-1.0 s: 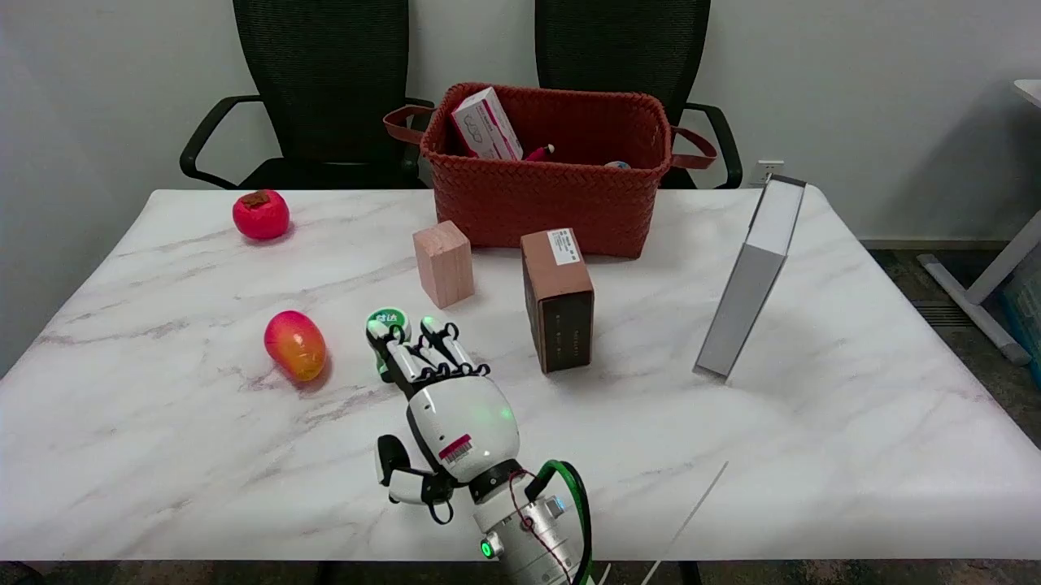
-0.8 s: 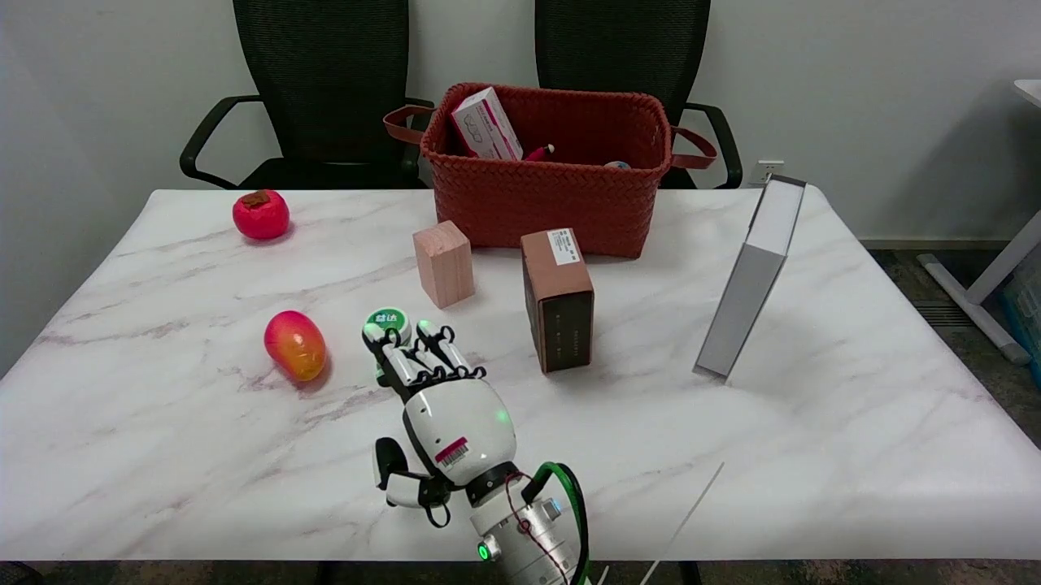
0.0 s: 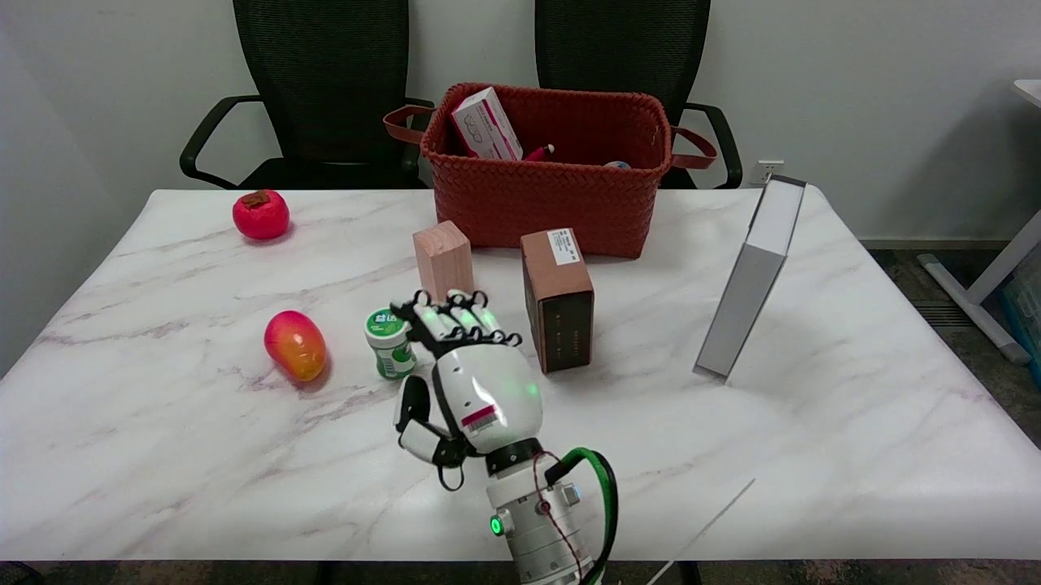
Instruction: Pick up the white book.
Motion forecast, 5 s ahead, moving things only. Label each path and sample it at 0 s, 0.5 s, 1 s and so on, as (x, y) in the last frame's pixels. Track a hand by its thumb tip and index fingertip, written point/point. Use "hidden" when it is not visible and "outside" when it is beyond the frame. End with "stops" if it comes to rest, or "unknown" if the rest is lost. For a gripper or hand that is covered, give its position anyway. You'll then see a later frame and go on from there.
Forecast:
five-fingered robot hand: (413, 380)/(395, 310) (433, 336)/(485, 211) (465, 276)/(590, 156) (514, 240)/(669, 149) (538, 238)/(715, 161) (565, 239)/(749, 177) (597, 242)/(781, 198) (643, 252)/(807, 237) (676, 268)/(824, 269) (683, 275)/(829, 282) (690, 281)/(834, 296)

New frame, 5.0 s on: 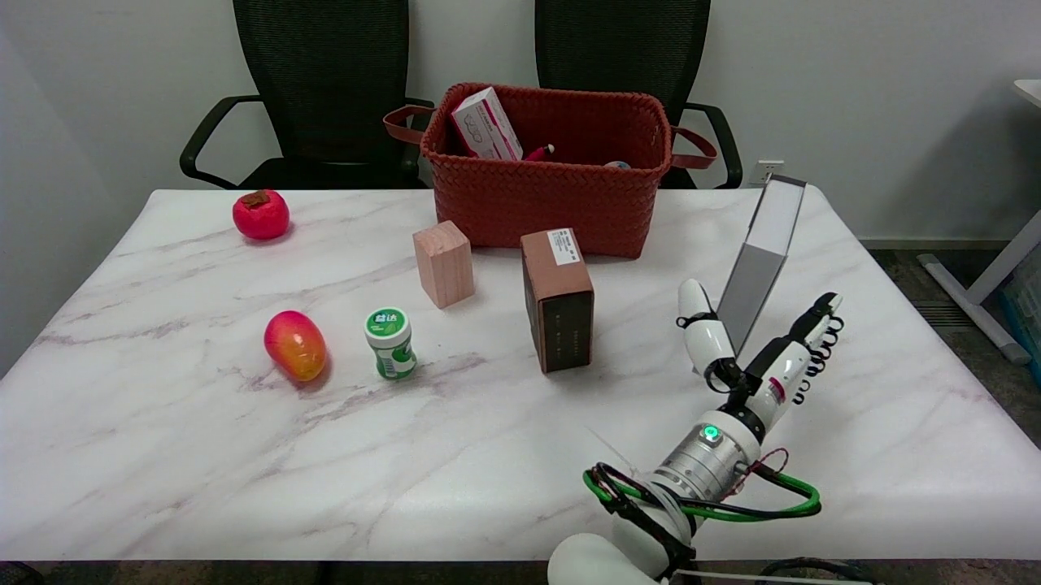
white book: (750, 276) (750, 276) (750, 276) (750, 276) (750, 273) (746, 272) (735, 274) (725, 276) (719, 276) (719, 271) (719, 242)
five-fingered robot hand: (690, 281)/(834, 296) (685, 276)/(818, 291) (687, 272)/(815, 287) (689, 267)/(812, 284) (692, 264)/(812, 280) (697, 261)/(805, 278) (703, 259)/(787, 277) (708, 257)/(770, 276) (711, 255)/(760, 275) (712, 250)/(763, 270) (716, 223)/(768, 242)

